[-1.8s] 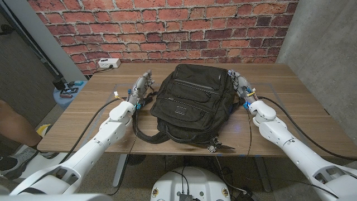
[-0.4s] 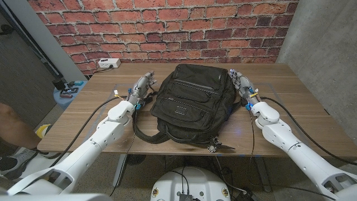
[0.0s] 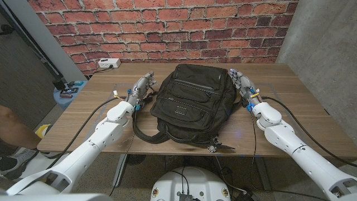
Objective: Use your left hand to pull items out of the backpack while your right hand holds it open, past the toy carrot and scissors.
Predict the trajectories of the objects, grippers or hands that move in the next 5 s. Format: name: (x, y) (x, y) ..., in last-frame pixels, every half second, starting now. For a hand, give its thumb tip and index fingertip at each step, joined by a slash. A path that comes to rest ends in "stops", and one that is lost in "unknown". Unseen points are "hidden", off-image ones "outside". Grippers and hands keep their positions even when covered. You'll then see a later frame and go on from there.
right robot hand: (233, 79)/(231, 70) (234, 81)/(232, 70) (234, 83)/(233, 70) (234, 85)/(232, 72) (233, 86)/(232, 74) (233, 87)/(232, 75) (233, 87)/(232, 76) (229, 87)/(231, 78) (225, 89)/(229, 81) (222, 93)/(227, 84) (216, 97)/(222, 87)

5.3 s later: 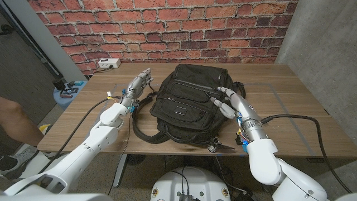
right robot hand: (211, 99)/(218, 88) (208, 102)/(214, 90) (204, 107)/(211, 94) (201, 114)/(208, 99) (199, 119)/(205, 104) (197, 124)/(202, 108) (194, 128)/(199, 112) (191, 132)/(196, 114) (190, 132)/(194, 115) (191, 132)/(193, 117) (194, 132)/(195, 118)

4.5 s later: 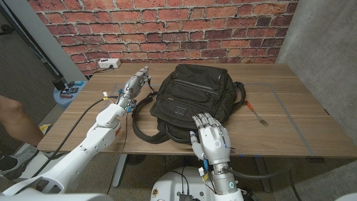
right robot hand: (191, 132)/(193, 117) (194, 132)/(195, 118) (197, 131)/(197, 119) (198, 131)/(198, 118) (198, 129)/(197, 117) (197, 127)/(196, 116) (198, 124)/(196, 114) (198, 121)/(195, 112) (197, 115)/(195, 109) (198, 109)/(196, 104) (200, 102)/(198, 97)

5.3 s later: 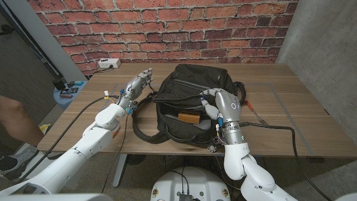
left robot hand: (153, 79)/(151, 69) (155, 78)/(153, 68) (156, 78)/(155, 68) (158, 74)/(157, 65) (160, 71)/(159, 62) (160, 69)/(160, 59) (162, 67)/(161, 57) (163, 66)/(163, 56) (165, 64)/(166, 56) (164, 64)/(166, 55) (169, 69)/(171, 61)
right robot hand: (202, 98)/(201, 93) (204, 95)/(204, 90) (207, 91)/(207, 87) (210, 87)/(211, 82) (213, 84)/(214, 78) (213, 81)/(216, 75) (214, 78)/(218, 73) (216, 76)/(219, 71) (217, 74)/(220, 69) (216, 71)/(220, 67) (215, 70)/(219, 66)

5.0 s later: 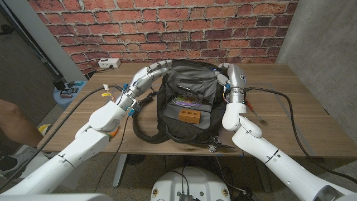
left robot hand: (169, 69)/(171, 61) (173, 73)/(177, 66) (177, 78)/(182, 71) (181, 84)/(186, 78) (184, 91)/(189, 85) (185, 96)/(190, 89) (186, 100)/(190, 93) (186, 101)/(191, 95) (186, 102)/(192, 97) (186, 105)/(191, 98) (188, 109)/(192, 100)
right robot hand: (215, 70)/(219, 66) (215, 68)/(218, 64) (215, 66)/(218, 61) (214, 66)/(217, 60) (213, 65)/(217, 59) (213, 64)/(216, 59) (213, 64)/(216, 59) (214, 64)/(217, 59) stops

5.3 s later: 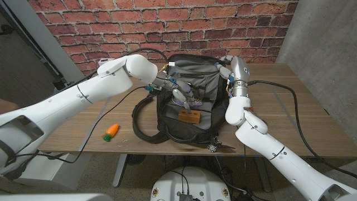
left robot hand: (189, 112)/(194, 101) (190, 114)/(195, 104) (191, 116)/(196, 106) (191, 117)/(197, 108) (192, 118)/(196, 108) (192, 119)/(196, 109) (192, 119)/(194, 109) (191, 118)/(193, 109) (190, 117)/(193, 108) stops
right robot hand: (216, 64)/(220, 59) (217, 65)/(221, 59) (218, 65)/(222, 60) (219, 66)/(223, 61) (220, 66)/(224, 62) stops

